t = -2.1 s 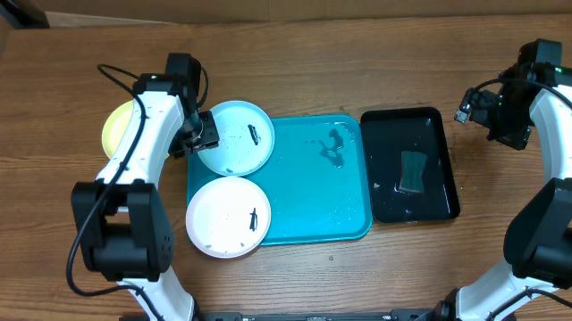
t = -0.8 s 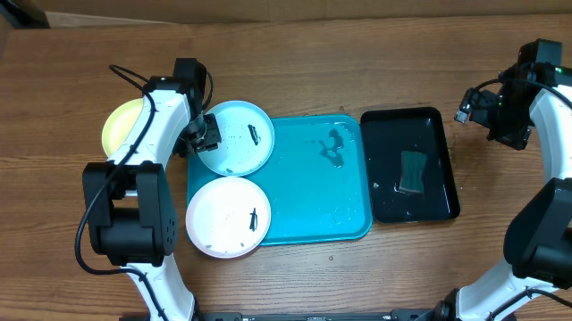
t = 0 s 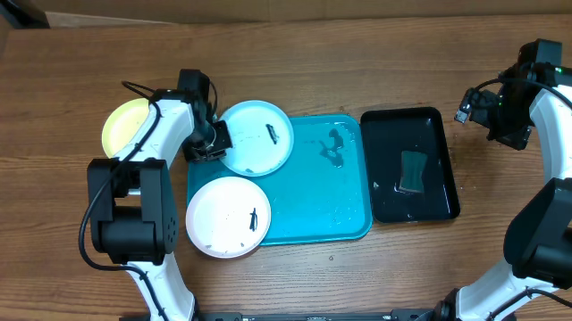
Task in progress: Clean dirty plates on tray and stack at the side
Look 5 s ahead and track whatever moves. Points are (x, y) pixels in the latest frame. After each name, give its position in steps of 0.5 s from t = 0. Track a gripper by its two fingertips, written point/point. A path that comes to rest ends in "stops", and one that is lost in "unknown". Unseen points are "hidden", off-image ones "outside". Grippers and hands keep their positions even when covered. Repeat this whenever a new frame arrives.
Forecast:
light blue plate: (256, 138) (295, 141) (308, 141) (308, 141) (308, 147) (308, 160) stops
robot's left gripper: (220, 157)/(224, 156) (260, 163)/(265, 162) (270, 162)/(282, 160) (264, 152)/(272, 150) (270, 159)/(270, 159) (268, 163)/(270, 163) stops
robot's right gripper: (455, 120)/(496, 138) (455, 120)/(496, 138) (455, 120)/(496, 138) (455, 120)/(496, 138) (455, 120)/(496, 138) (455, 120)/(496, 138) (455, 120)/(496, 138) (433, 128)/(458, 143) (405, 167)/(431, 171) (398, 173)/(418, 174) (402, 172)/(424, 174)

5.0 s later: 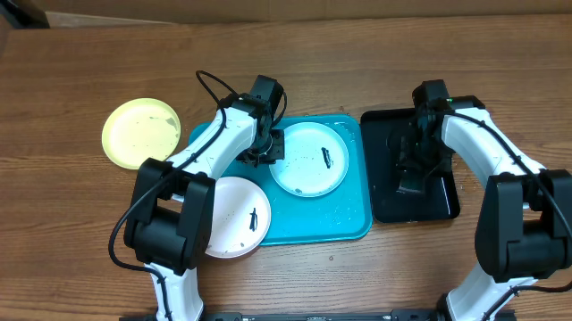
green sponge: (412, 172) (412, 172) (412, 173) (412, 174) (412, 171) (412, 162) (408, 164) (406, 158) (404, 161) (376, 162) (333, 155)
robot's right gripper: (402, 172)/(424, 174) (403, 176)/(423, 179) (407, 178)/(418, 180) (413, 179)/(413, 179) (412, 179)/(413, 179) (414, 165)/(414, 165) (407, 164)/(408, 165) (406, 156)/(407, 156) (399, 179)/(399, 179) (383, 145)/(383, 145) (322, 149)/(322, 149)

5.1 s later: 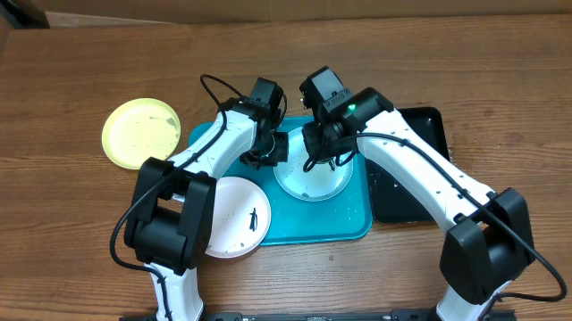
green sponge: (324, 153) (332, 159) (337, 160) (338, 162) (336, 165) (329, 167) (320, 159) (324, 155) (322, 165) (337, 148) (384, 146)
robot's right gripper: (322, 149)/(323, 149) (337, 158)/(337, 158) (344, 156)/(344, 156) (340, 158)/(340, 158) (338, 166)/(338, 166) (327, 172)/(327, 172) (314, 172)/(314, 172) (330, 155)/(330, 155) (324, 170)/(325, 170) (320, 160)/(320, 160) (394, 151)/(395, 151)

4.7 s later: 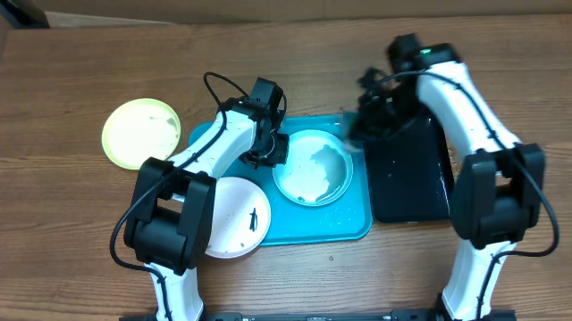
light blue plate: (313, 168) (314, 166) (314, 166) (313, 166) (305, 139) (333, 115) (384, 114) (413, 126) (416, 129) (420, 137) (352, 108)
green sponge: (354, 132) (405, 156) (407, 157) (407, 156) (407, 155) (407, 155) (407, 155) hidden hidden hidden (407, 155)
robot's left gripper: (275, 161)/(275, 161) (276, 159)/(276, 159) (272, 159)/(279, 160) (272, 164)/(278, 164) (269, 149)/(269, 149) (284, 95)/(284, 95) (345, 107)/(345, 107) (392, 116)/(392, 116) (390, 115)/(390, 115) (385, 129)/(385, 129) (303, 107)/(303, 107)
robot's right gripper: (353, 140)/(353, 140) (404, 158)/(404, 158) (397, 157)/(429, 155) (454, 107)/(498, 119) (492, 106)/(535, 126) (493, 101)/(537, 122) stops

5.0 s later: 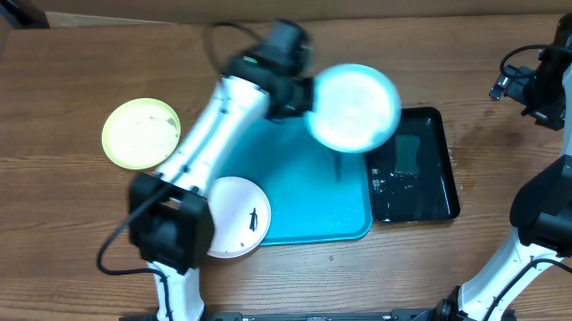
light blue plate: (352, 108) (282, 116) (212, 125) (142, 133) stops
robot's left gripper: (303, 107)/(303, 107) (130, 124)/(130, 124) (98, 149)/(98, 149) (101, 168)/(121, 142) (135, 160)/(162, 138) (171, 235)/(207, 219) (173, 234)/(202, 215) (185, 240)/(208, 224) (184, 226)/(203, 214) (179, 225)/(200, 213) (188, 232)/(199, 227)

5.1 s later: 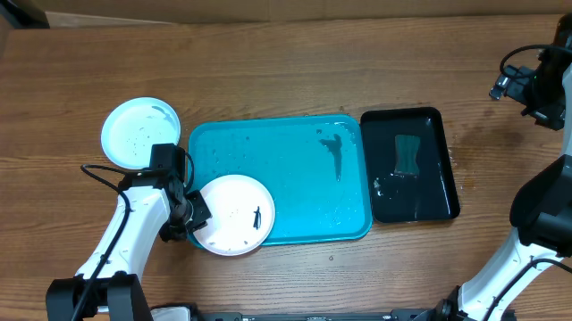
pinkish white plate: (233, 215) (239, 211) (250, 203) (252, 201) (252, 201) (252, 201) (252, 201) (257, 199) (262, 198) (265, 197) (275, 193)
robot's left gripper: (190, 230)/(199, 226) (199, 225)/(205, 221) (215, 216)/(221, 211) (217, 190)/(234, 182) (199, 198)/(220, 193) (208, 205)/(220, 202) (210, 212)/(219, 210) (217, 211)/(221, 209) (222, 201)/(232, 196) (223, 197)/(236, 196) (236, 194)/(236, 194)

